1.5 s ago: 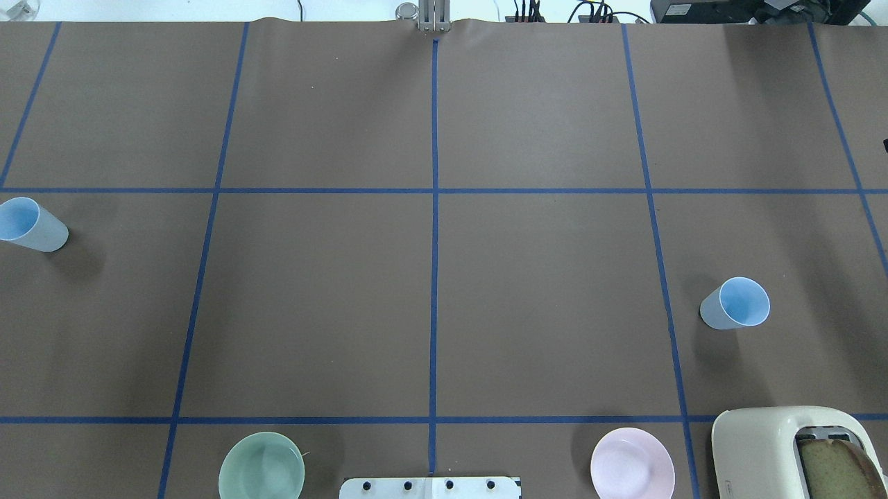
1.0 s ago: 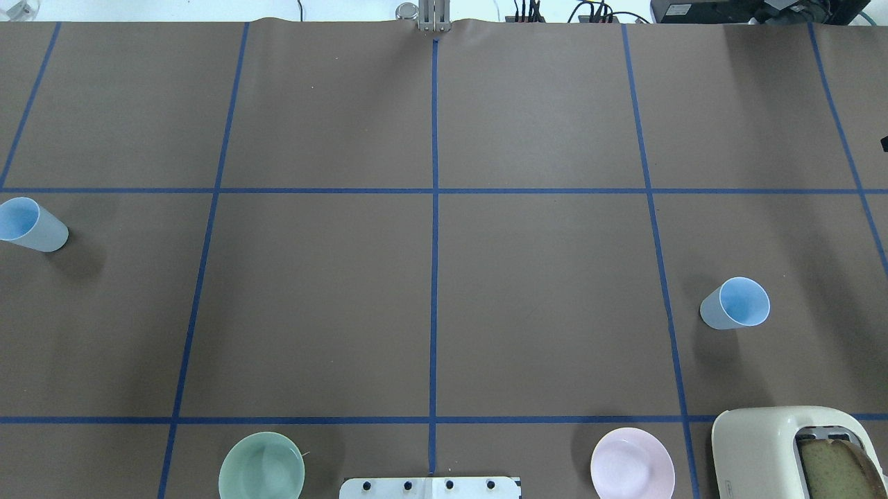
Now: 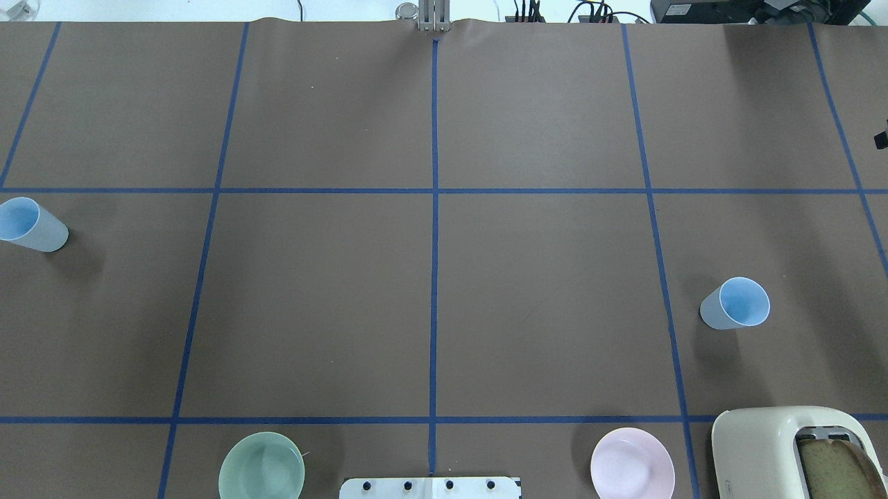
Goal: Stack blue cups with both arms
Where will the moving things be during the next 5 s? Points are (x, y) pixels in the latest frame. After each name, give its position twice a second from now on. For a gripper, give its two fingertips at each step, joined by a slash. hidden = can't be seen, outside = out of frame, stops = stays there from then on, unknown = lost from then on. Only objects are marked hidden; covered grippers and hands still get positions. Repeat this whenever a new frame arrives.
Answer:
light blue cup: (31, 225) (31, 225) (31, 225) (31, 225) (31, 225) (31, 225) (31, 225) (31, 225) (31, 221) (53, 210) (118, 192)
robot's left gripper: outside outside outside outside outside/(7, 203) outside/(11, 206) outside/(15, 210) outside/(15, 211) outside/(10, 210) (3, 204)/(5, 204) (28, 187)/(30, 187)

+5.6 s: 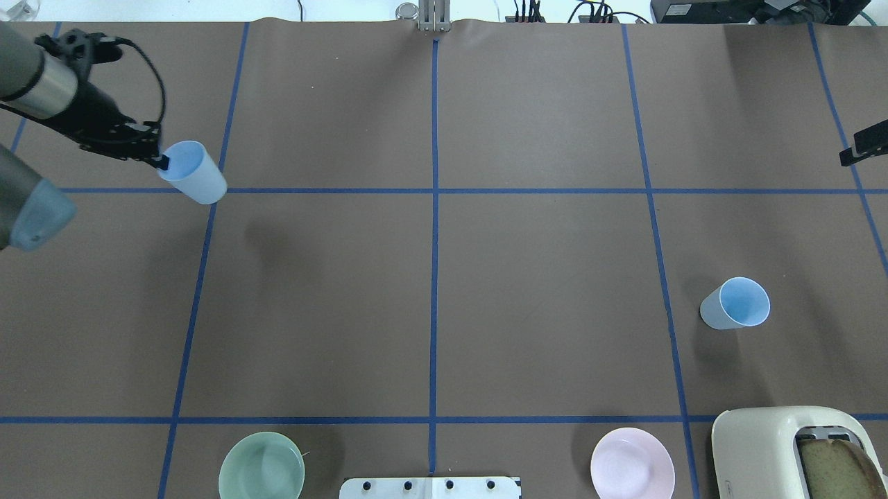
light blue cup: (193, 172) (290, 177) (335, 180) (353, 187) (357, 191) (357, 191) (357, 191) (357, 191) (357, 191) (359, 196) (373, 214)
light blue cup: (735, 304) (735, 304) (735, 304) (735, 304) (735, 304) (735, 304) (735, 304) (735, 304) (735, 304) (730, 301) (714, 287)
robot's left gripper: (160, 164)/(161, 164) (270, 173)/(271, 173) (311, 175)/(313, 174) (328, 183)/(330, 183) (330, 186)/(331, 186) (330, 186)/(331, 186) (329, 186)/(331, 186) (329, 187)/(330, 186) (328, 187)/(330, 187) (329, 188)/(330, 187) (345, 209)/(347, 209)
robot's right gripper: (847, 159)/outside (813, 224)/(868, 224) (765, 271)/(820, 268) (746, 280)/(800, 278) (743, 289)/(798, 286) (740, 295)/(792, 292) (742, 296)/(786, 294) (743, 299)/(783, 296) (745, 300)/(778, 299) (753, 297)/(757, 297) (737, 288)/(738, 288)

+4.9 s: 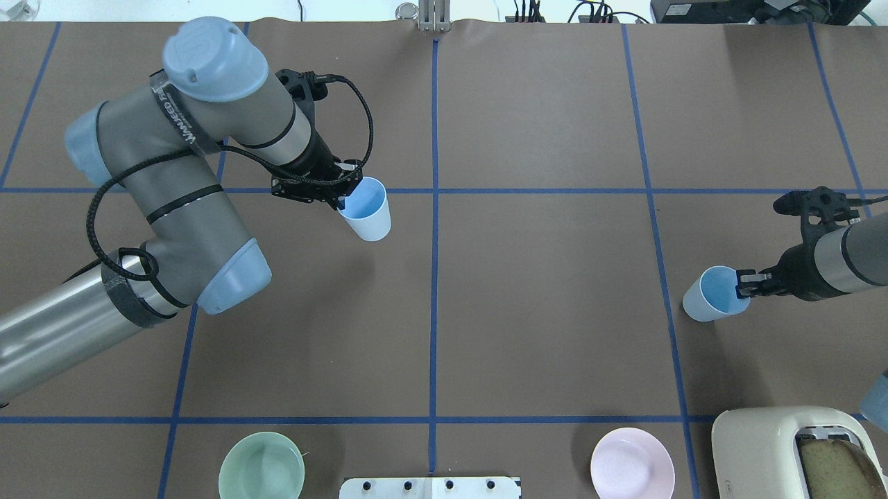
light blue cup: (365, 208) (398, 234) (423, 248) (426, 252) (428, 259) (430, 263) stops
light blue cup: (717, 294) (700, 264) (662, 226) (656, 220) (653, 218) (653, 217) (653, 216) (642, 209) (578, 200) (495, 201) (453, 212)
robot's left gripper: (339, 203)/(341, 203) (375, 233)/(376, 233) (399, 245)/(400, 245) (402, 249)/(404, 249) (405, 255)/(406, 255) (407, 259)/(408, 259) (400, 261)/(415, 258) (380, 258)/(433, 250) (294, 223)/(349, 219) (168, 192)/(221, 198) (114, 204)/(165, 215)
robot's right gripper: (741, 292)/(743, 292) (724, 262)/(725, 262) (686, 225)/(688, 225) (678, 217)/(680, 218) (677, 216)/(678, 217) (676, 216)/(678, 216) (676, 216)/(678, 216) (668, 210)/(670, 210) (612, 193)/(613, 193) (515, 206)/(517, 206) (471, 215)/(472, 215)

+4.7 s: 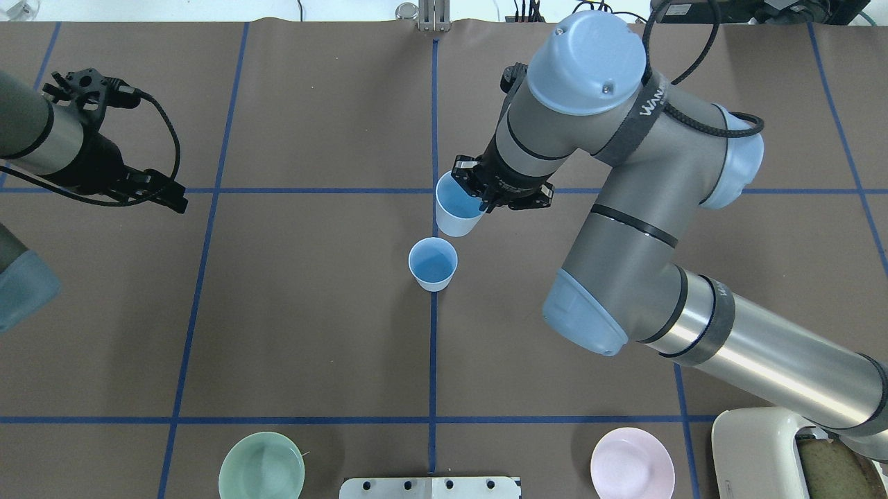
light blue cup: (459, 202) (448, 221) (437, 238) (431, 247) (432, 252) (434, 254) (434, 254) (435, 251) (436, 254) stops
robot's left gripper: (130, 197)/(183, 207) (110, 206)/(162, 217) (110, 207)/(162, 218) (111, 207)/(162, 218) (111, 207)/(162, 218) (111, 207)/(162, 218) (111, 207)/(162, 218) (110, 207)/(162, 218) (111, 207)/(162, 218) (111, 207)/(162, 218) (95, 198)/(146, 210)
robot's right gripper: (485, 207)/(487, 207) (465, 228)/(467, 228) (460, 242)/(462, 242) (457, 248)/(459, 248) (456, 253)/(457, 254) (459, 256)/(460, 256) (459, 256)/(460, 257) (459, 252)/(461, 252) (460, 248)/(462, 248) (444, 238)/(483, 249) (482, 187)/(540, 197)

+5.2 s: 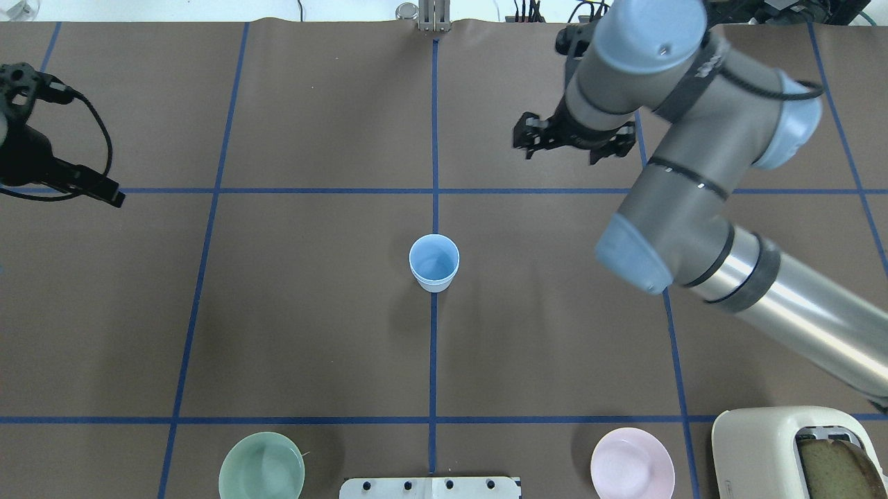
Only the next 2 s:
robot's left gripper: (69, 186)/(119, 200) outside outside stops
robot's right gripper: (531, 156)/(589, 161) (686, 116)/(743, 110) (772, 111)/(820, 105) (871, 88)/outside outside

